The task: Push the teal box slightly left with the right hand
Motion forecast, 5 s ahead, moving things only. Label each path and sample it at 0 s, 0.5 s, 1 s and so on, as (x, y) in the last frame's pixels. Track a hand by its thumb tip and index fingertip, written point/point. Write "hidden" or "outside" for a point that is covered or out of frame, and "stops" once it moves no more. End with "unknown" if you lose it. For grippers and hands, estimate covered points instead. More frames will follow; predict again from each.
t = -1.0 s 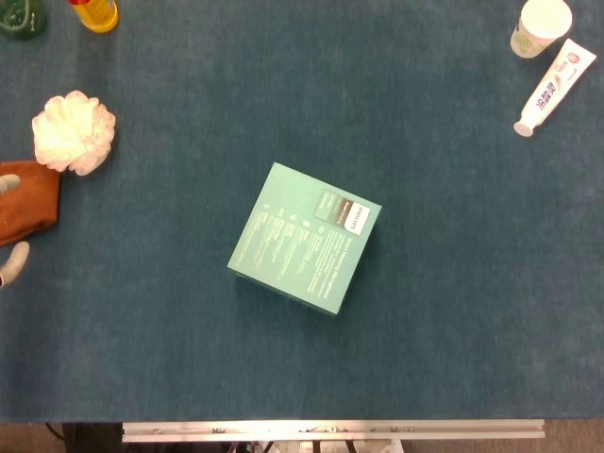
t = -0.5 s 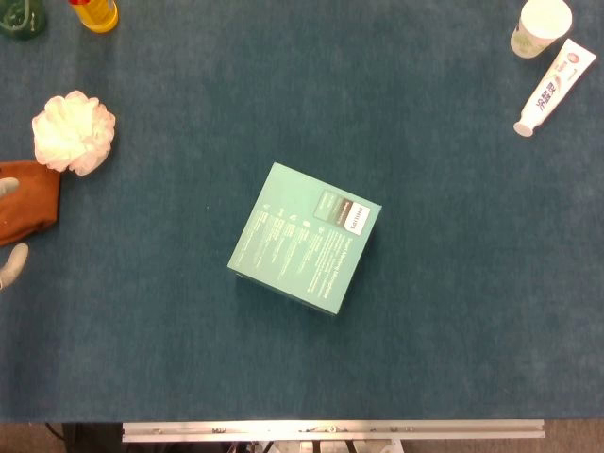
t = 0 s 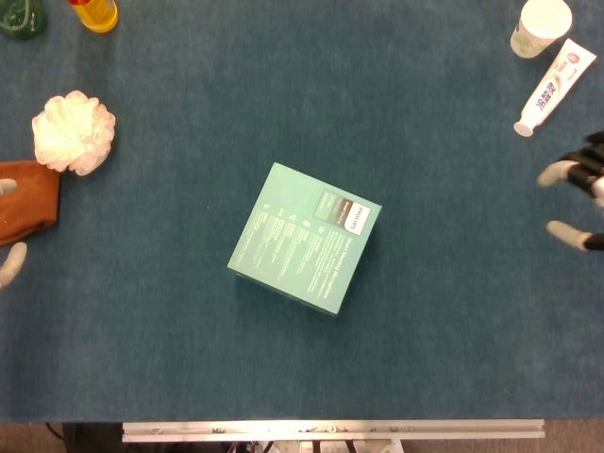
teal Philips box: (305, 239) (305, 239) (305, 239) (305, 239) (303, 243) (301, 245) (295, 250) stops
left robot hand: (21, 246)/(13, 184) (12, 246)/(5, 185) (13, 244)/(7, 183) (11, 243)/(4, 182) (9, 243)/(1, 181) (9, 244)/(2, 182) (6, 244)/(0, 183) (5, 243)/(0, 183) (41, 261)/(44, 193) (105, 285)/(127, 210) (126, 261)/(141, 180)
right robot hand: (551, 226)/(542, 181) (469, 231)/(446, 191) (433, 229)/(396, 175) (410, 235)/(369, 186) (396, 251)/(356, 199) (400, 247)/(360, 198) (397, 253)/(356, 205) (404, 245)/(358, 196) (462, 184)/(427, 122) (542, 168)/(518, 100) (567, 171)/(550, 101)

